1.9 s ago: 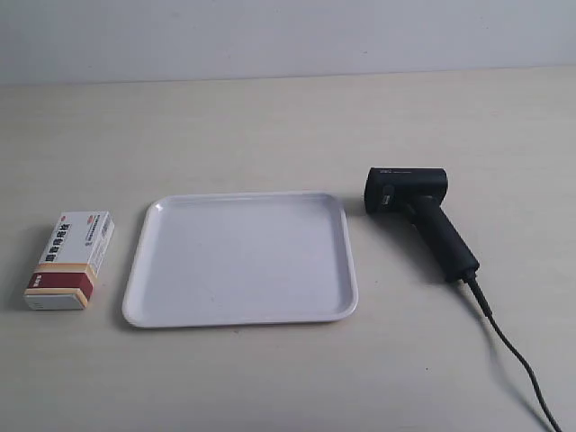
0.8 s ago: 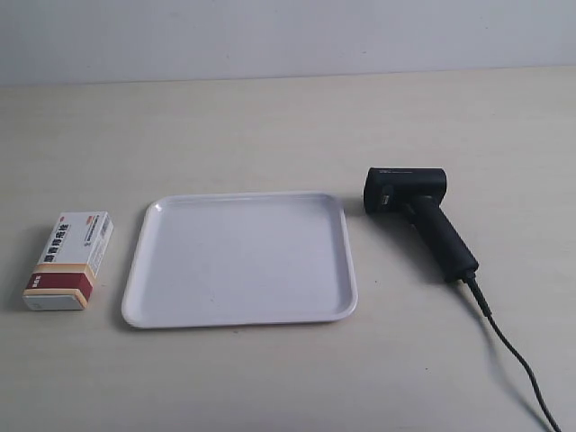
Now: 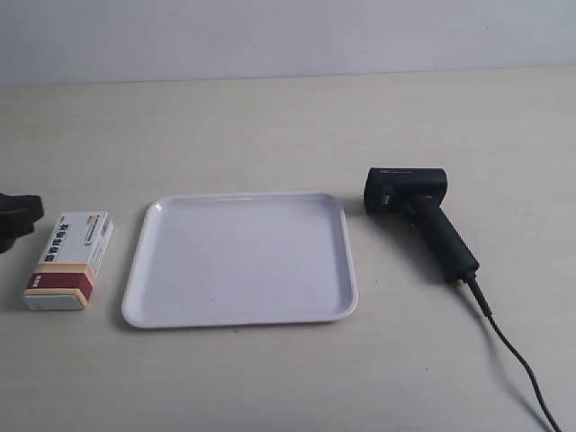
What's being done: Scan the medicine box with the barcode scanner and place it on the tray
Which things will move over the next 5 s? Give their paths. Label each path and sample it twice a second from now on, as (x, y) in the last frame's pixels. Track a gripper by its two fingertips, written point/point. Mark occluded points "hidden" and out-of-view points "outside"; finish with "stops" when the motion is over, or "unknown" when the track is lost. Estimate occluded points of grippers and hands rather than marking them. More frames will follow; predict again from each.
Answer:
white and red medicine box: (69, 260) (69, 260) (69, 260) (73, 260) (151, 220) (215, 200) (212, 212) (210, 218) (207, 226) (204, 233) (204, 232)
black barcode scanner: (422, 215) (422, 215) (422, 215) (422, 215) (422, 215) (422, 215) (422, 215) (431, 212) (436, 210) (441, 206) (446, 198)
robot's left gripper: outside/(39, 208) (57, 232)/(108, 235) (47, 241)/(116, 260) (58, 253)/(121, 275) (133, 145)/(156, 176) (222, 178)/(228, 219) (220, 191)/(224, 234) (220, 196)/(221, 240) (209, 211)/(211, 254) stops
robot's right gripper: outside outside outside outside outside (533, 183)/(549, 186) (388, 203)/(458, 190) (406, 215)/(448, 200) (419, 218)/(457, 189) (415, 216)/(451, 185) (419, 210)/(455, 178)

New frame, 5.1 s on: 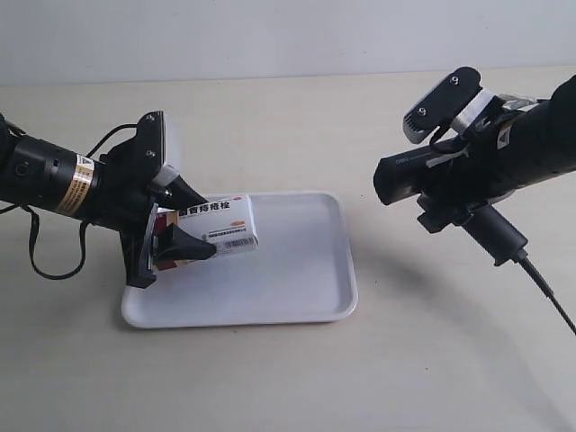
black barcode scanner: (447, 196) (455, 200) (460, 196) (431, 203) (427, 207) (427, 210) stops
robot's left gripper: (211, 212)/(215, 254) (212, 208)/(215, 250) (208, 207)/(211, 247) (209, 209)/(215, 250) (214, 214)/(222, 252) (205, 214)/(220, 247) (204, 194)/(228, 253) (164, 94)/(187, 120) (44, 164)/(47, 165) outside outside
robot's right gripper: (422, 205)/(458, 171) (428, 209)/(464, 175) (434, 204)/(471, 169) (403, 209)/(438, 173) (408, 207)/(447, 182) (400, 221)/(439, 201) (390, 216)/(448, 193) (480, 73)/(522, 62) outside outside outside

